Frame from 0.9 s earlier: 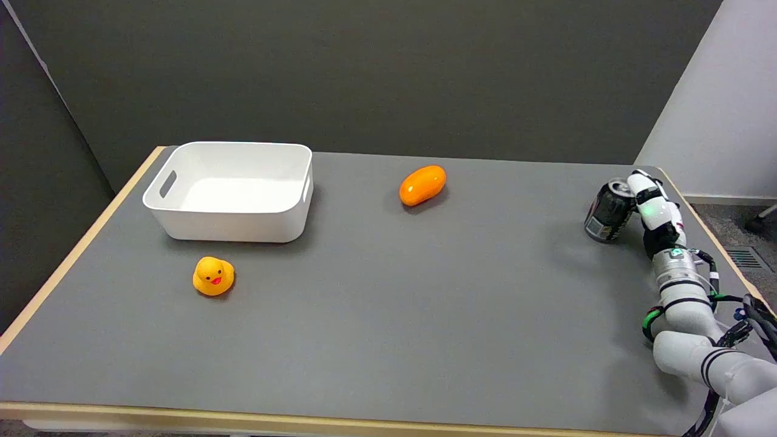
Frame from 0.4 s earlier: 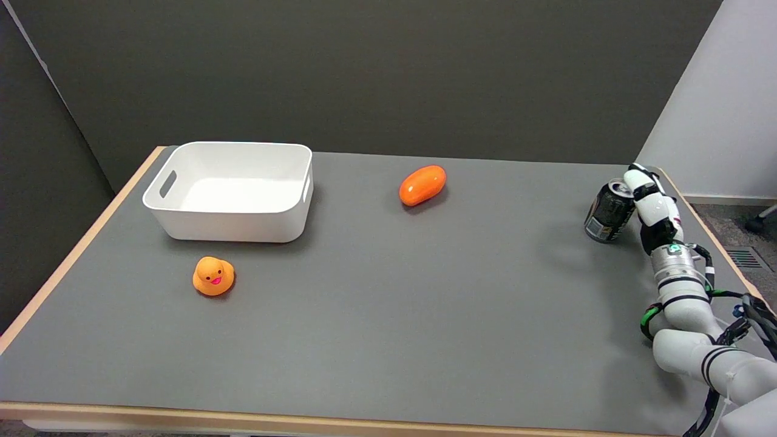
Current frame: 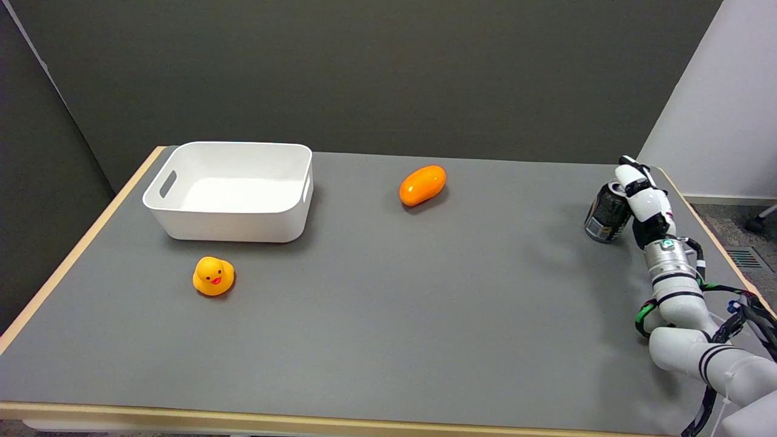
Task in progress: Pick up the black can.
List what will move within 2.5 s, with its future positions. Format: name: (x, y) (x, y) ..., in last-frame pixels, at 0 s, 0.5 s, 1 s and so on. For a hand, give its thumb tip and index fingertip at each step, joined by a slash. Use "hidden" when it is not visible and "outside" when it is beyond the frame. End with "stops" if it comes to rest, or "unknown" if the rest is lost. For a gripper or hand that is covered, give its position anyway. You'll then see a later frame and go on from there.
black can: (609, 211) (606, 211) (606, 211) (605, 212) (605, 189) (606, 171)
white five-fingered robot hand: (620, 170)/(623, 158) (603, 182)/(616, 161) (595, 194)/(616, 166) (585, 196)/(607, 182) (581, 177)/(607, 163) (580, 163)/(608, 146)

